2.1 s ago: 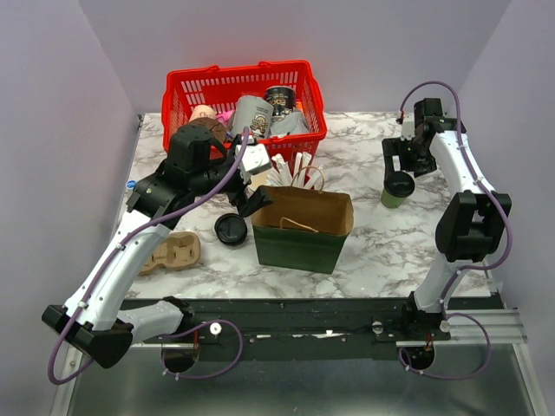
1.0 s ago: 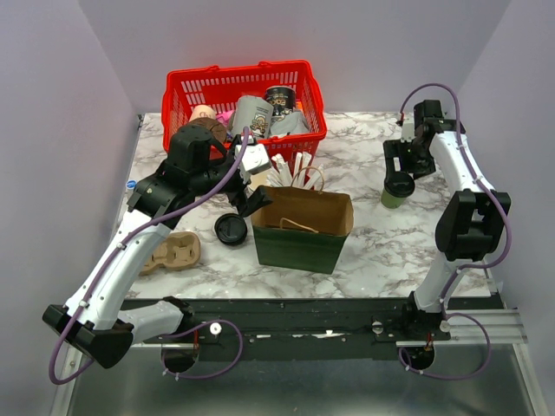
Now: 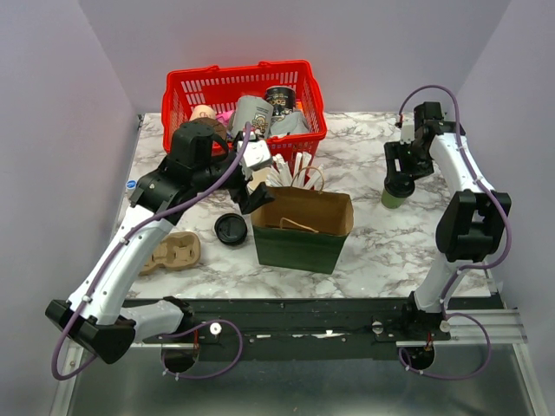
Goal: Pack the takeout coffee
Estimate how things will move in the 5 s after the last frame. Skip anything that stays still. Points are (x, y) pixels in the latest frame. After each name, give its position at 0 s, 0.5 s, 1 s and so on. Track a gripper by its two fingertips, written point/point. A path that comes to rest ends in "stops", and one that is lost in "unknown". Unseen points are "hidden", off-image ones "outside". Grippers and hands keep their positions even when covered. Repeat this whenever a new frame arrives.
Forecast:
green coffee cup with black lid: (397, 190) (400, 189) (398, 162) (384, 152) (356, 185) (353, 186) (339, 198) (323, 221) hidden hidden hidden
green paper bag with handles: (302, 229) (302, 229) (302, 229) (302, 230) (314, 218) (324, 217) (324, 217) (324, 221) (320, 227) (324, 238) (331, 246)
robot's left gripper: (263, 165)/(275, 197) (280, 163)/(286, 195) (291, 177)/(292, 197) (297, 195)/(297, 195) (302, 184)/(302, 184) (309, 183)/(309, 183) (309, 183)/(309, 183) (308, 192)/(308, 192) (305, 194)/(305, 194) (310, 210)/(313, 216) (309, 212)/(312, 225)
robot's right gripper: (388, 183)/(411, 180) (392, 182)/(414, 177) (396, 163)/(418, 150) (392, 166)/(409, 136) (376, 207)/(380, 165) (372, 207)/(374, 167) (358, 216)/(354, 179) (338, 230)/(329, 199) (340, 252)/(332, 223) (346, 256)/(342, 228) (354, 259)/(354, 230)

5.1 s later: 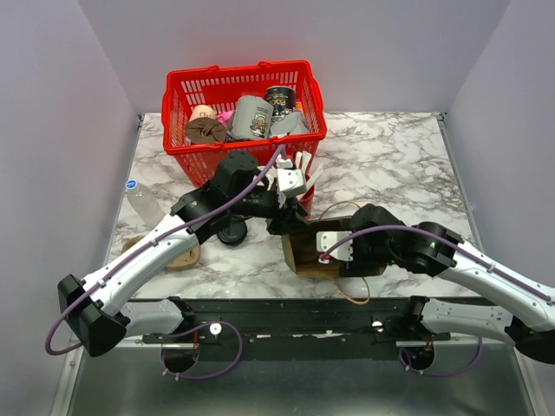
green paper bag with handles: (333, 247) (335, 248) (340, 249) (345, 251) (349, 254) (350, 254) (350, 251) (350, 249) (350, 249) (349, 237) (345, 221)
robot's left gripper: (309, 216)/(311, 227) (311, 232)/(311, 232) (316, 229)/(316, 229) (315, 213)/(316, 237) (305, 192)/(311, 221) (306, 194)/(312, 221) (304, 193)/(311, 219) (304, 194)/(311, 220) (304, 194)/(311, 220) (303, 193)/(310, 219) (298, 187)/(307, 212)
robot's right gripper: (355, 260)/(355, 231) (353, 249)/(356, 221) (356, 252)/(360, 225) (359, 254)/(363, 227) (365, 261)/(369, 234) (366, 259)/(370, 232) (365, 257)/(369, 230) (366, 252)/(370, 225) (363, 253)/(366, 227) (362, 249)/(365, 223) (356, 240)/(355, 214)

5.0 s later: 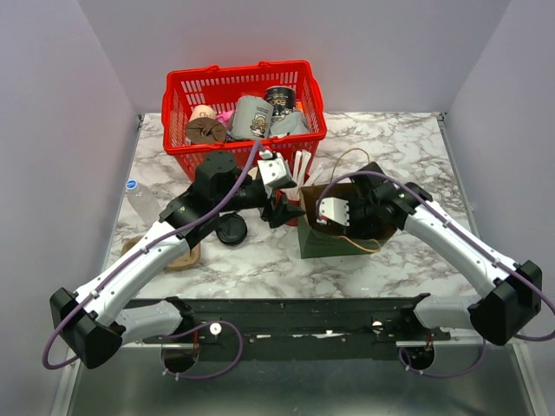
robot's left gripper: (298, 186)/(306, 211) (292, 172)/(301, 199) (289, 168)/(298, 197) (288, 169)/(297, 199) (287, 169)/(297, 199) (271, 169)/(282, 195) (249, 155)/(262, 162) (258, 170)/(270, 174) (263, 176)/(271, 178) (267, 180)/(270, 181) (264, 179)/(264, 179)
robot's right gripper: (356, 239)/(355, 214) (353, 232)/(350, 208) (353, 235)/(350, 211) (349, 224)/(349, 194) (350, 200)/(357, 165) (359, 155)/(382, 125) (369, 131)/(399, 106) (364, 137)/(393, 112) (364, 136)/(394, 111) (362, 135)/(391, 111) (360, 135)/(388, 110)

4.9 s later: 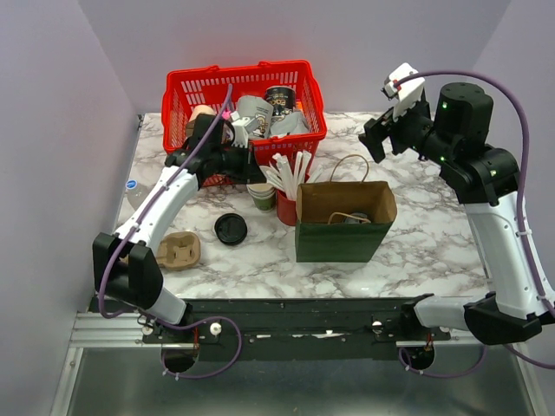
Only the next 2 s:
white wrapped straw: (276, 182) (273, 171) (280, 148) (287, 179) (302, 204)
robot's left gripper: (266, 179)/(266, 179) (260, 157)/(260, 157) (260, 149)/(260, 149) (262, 179)/(262, 179) (280, 170)/(282, 181)
robot's right gripper: (360, 135)/(389, 111) (357, 128)/(386, 103) (377, 108)/(412, 87) stops

